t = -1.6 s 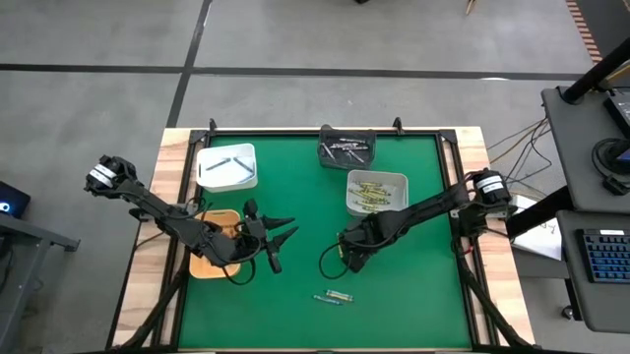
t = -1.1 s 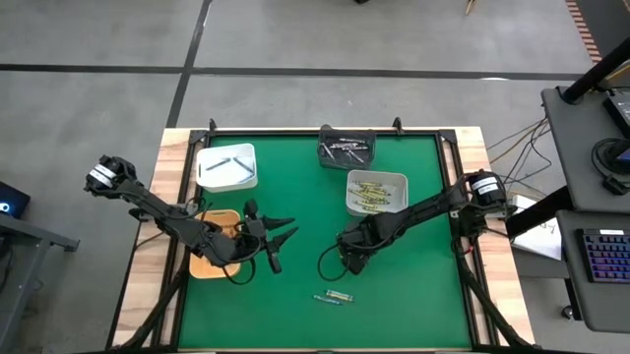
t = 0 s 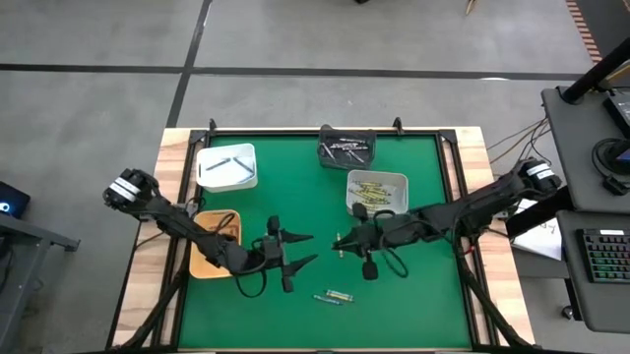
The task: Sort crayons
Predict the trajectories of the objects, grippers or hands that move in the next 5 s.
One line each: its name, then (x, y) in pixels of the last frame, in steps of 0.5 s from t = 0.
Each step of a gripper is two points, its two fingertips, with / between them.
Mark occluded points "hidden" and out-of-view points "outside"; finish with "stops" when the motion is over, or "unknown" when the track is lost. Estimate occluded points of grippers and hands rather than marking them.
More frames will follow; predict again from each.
blue crayon: (333, 247) (331, 248) (330, 248) (326, 235) (308, 199) hidden hidden hidden hidden (235, 158) (235, 158)
robot's left gripper: (314, 238)/(318, 255) (327, 241)/(330, 258) (333, 243)/(335, 251) (332, 240)/(332, 240) (302, 185)/(302, 185) (253, 151)/(253, 151) (242, 151)/(242, 151) (241, 149)/(244, 153) (262, 163)/(266, 168) (285, 192)/(289, 198) (290, 206)/(294, 212)
robot's right gripper: (334, 247)/(334, 247) (329, 251)/(329, 250) (329, 251)/(329, 250) (329, 251)/(328, 244) (331, 218)/(332, 207) (331, 204)/(333, 194) (331, 203)/(333, 192) (332, 203)/(334, 193) (336, 209)/(338, 200) (335, 220)/(337, 212) (335, 227)/(337, 221)

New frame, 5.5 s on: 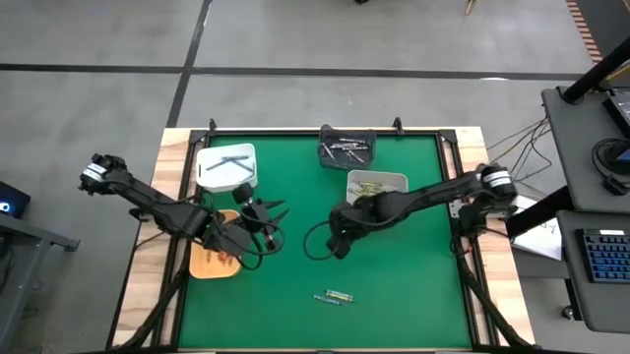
robot's left gripper: (286, 201)/(289, 208) (283, 195)/(285, 202) (279, 167)/(282, 174) (279, 152)/(282, 158) (292, 164)/(295, 171) (294, 165)/(298, 171) (289, 166)/(292, 174) (289, 191)/(292, 198) (290, 212)/(293, 219) stops
robot's right gripper: (339, 236)/(343, 231) (340, 245)/(345, 241) (339, 248)/(346, 244) (336, 250)/(342, 246) (337, 249)/(338, 248) (331, 246)/(332, 246) (340, 215)/(340, 214) (362, 185)/(362, 185) (379, 183)/(380, 182) (386, 180)/(386, 180) (380, 187)/(380, 187)

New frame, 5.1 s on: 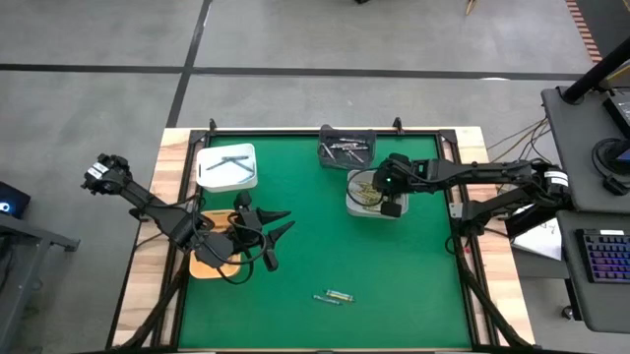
blue crayon: (327, 300) (327, 300) (327, 300) (327, 300) (327, 300) (327, 300) (327, 300) (328, 300) (323, 298) (304, 277) hidden
blue crayon: (340, 294) (340, 294) (340, 294) (340, 294) (340, 294) (340, 294) (340, 294) (340, 294) (339, 288) (339, 278) (339, 278)
yellow crayon: (340, 297) (340, 297) (340, 297) (340, 297) (340, 297) (340, 297) (340, 297) (340, 297) (339, 292) (338, 282) (338, 282)
robot's left gripper: (291, 213)/(294, 220) (291, 213)/(295, 221) (299, 225)/(302, 232) (315, 253)/(317, 260) (325, 282)/(327, 290) (327, 294)/(328, 305) (323, 292)/(324, 304) (320, 292)/(321, 303) (319, 297)/(319, 300) (301, 284)/(301, 284) (255, 214)/(255, 214)
robot's right gripper: (379, 187)/(379, 187) (376, 188)/(377, 185) (370, 186)/(372, 180) (357, 229)/(357, 222) (360, 272)/(359, 267) (368, 287)/(367, 283) (366, 292)/(365, 287) (365, 292)/(364, 288) (365, 292)/(364, 288) (364, 293)/(363, 289) (357, 266)/(357, 262)

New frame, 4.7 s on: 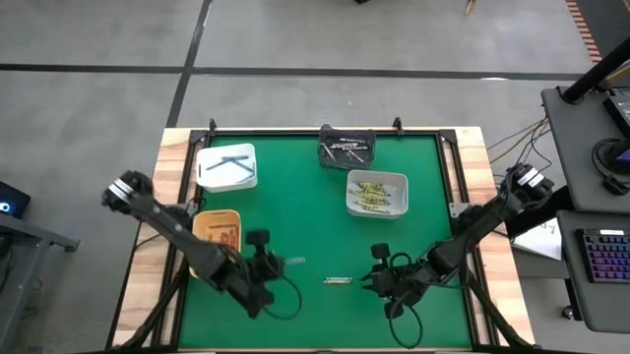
blue crayon: (291, 261) hidden hidden hidden hidden hidden (225, 165) stops
robot's left gripper: (286, 263)/(286, 263) (237, 191)/(237, 192) (210, 168)/(210, 168) (205, 161)/(206, 163) (206, 160)/(209, 164) (230, 167)/(234, 170) (283, 213)/(286, 217) (305, 249)/(307, 255) (307, 247)/(309, 252) (307, 247)/(309, 252) (305, 242)/(307, 246)
robot's right gripper: (361, 288)/(360, 284) (354, 249)/(354, 245) (349, 235)/(349, 231) (350, 235)/(350, 231) (350, 235)/(350, 232) (350, 245)/(350, 242) (341, 269)/(341, 265) (347, 282)/(346, 278) (347, 281)/(346, 277) (345, 279)/(344, 270) (342, 270)/(342, 269)

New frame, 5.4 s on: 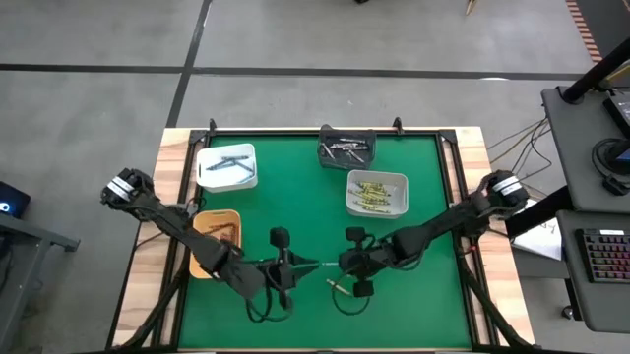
blue crayon: (334, 264) (331, 261) (327, 256) (323, 251) (320, 246) (314, 229) hidden hidden hidden hidden (235, 174)
robot's left gripper: (318, 261)/(318, 264) (310, 262)/(310, 265) (310, 248)/(311, 260) (323, 241)/(325, 256) (324, 246)/(324, 247) (312, 217)/(312, 217) (267, 155)/(267, 155) (243, 149)/(243, 150) (233, 164)/(233, 164) (234, 162)/(234, 164) (232, 159)/(234, 162)
robot's right gripper: (340, 266)/(340, 266) (332, 263)/(332, 263) (325, 257)/(325, 257) (322, 254)/(322, 254) (322, 252)/(322, 250) (328, 230)/(328, 218) (330, 223)/(332, 211) (330, 220)/(332, 209) (331, 221)/(332, 209) (331, 220)/(332, 210) (333, 225)/(334, 215)

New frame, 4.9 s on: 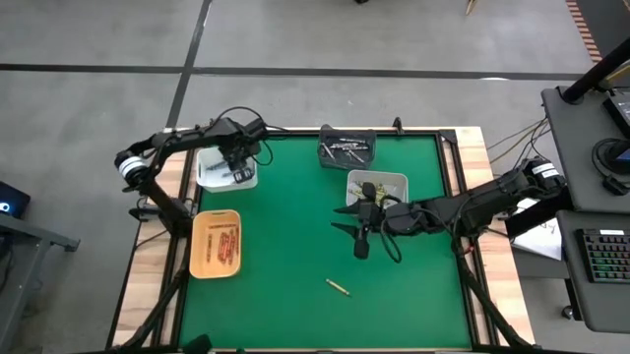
yellow crayon: (339, 287) hidden hidden hidden hidden hidden hidden hidden (372, 196) stops
robot's left gripper: (233, 159)/(234, 163) (254, 164)/(256, 167) (273, 199)/(275, 203) (278, 218)/(280, 223) (285, 225)/(288, 229) (288, 265)/(290, 270) (282, 279)/(285, 284) (272, 262)/(275, 267) (273, 234)/(275, 237) (276, 161)/(276, 161) (278, 122)/(278, 122)
robot's right gripper: (332, 222)/(334, 211) (332, 245)/(333, 236) (330, 274)/(332, 266) (342, 292)/(346, 284) (342, 292)/(344, 287) (336, 286)/(336, 285) (334, 262)/(334, 262) (340, 222)/(340, 221) (363, 186)/(363, 186) (378, 194)/(378, 194) (371, 190)/(371, 189)

